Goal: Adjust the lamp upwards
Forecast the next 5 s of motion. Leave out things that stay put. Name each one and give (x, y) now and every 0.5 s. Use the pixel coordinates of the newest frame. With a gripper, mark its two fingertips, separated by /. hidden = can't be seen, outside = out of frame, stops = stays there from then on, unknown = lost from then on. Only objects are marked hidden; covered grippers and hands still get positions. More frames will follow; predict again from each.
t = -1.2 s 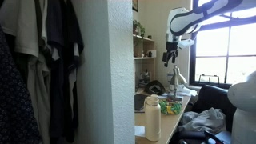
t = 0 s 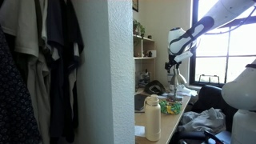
silver desk lamp: (176, 83) (176, 83) (176, 83) (176, 83) (176, 83) (176, 83) (176, 82) (175, 79) (174, 77) (174, 76) (173, 75)
gripper: (177, 68)/(169, 72) (180, 68)/(172, 72) (184, 69)/(175, 73) (184, 70)/(175, 73) (182, 70)/(174, 73) (179, 72)/(174, 73) (178, 69)/(173, 71) (177, 65)/(171, 66) (175, 59)/(170, 61) (175, 56)/(169, 57) (175, 55)/(169, 56)

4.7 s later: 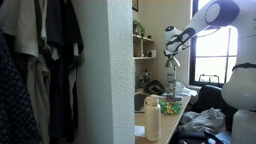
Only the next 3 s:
gripper: (174, 56)/(169, 57) (175, 54)/(169, 55) (175, 53)/(168, 54) (176, 52)/(167, 54) (177, 47)/(168, 49) (176, 39)/(167, 42) (174, 37)/(164, 41)

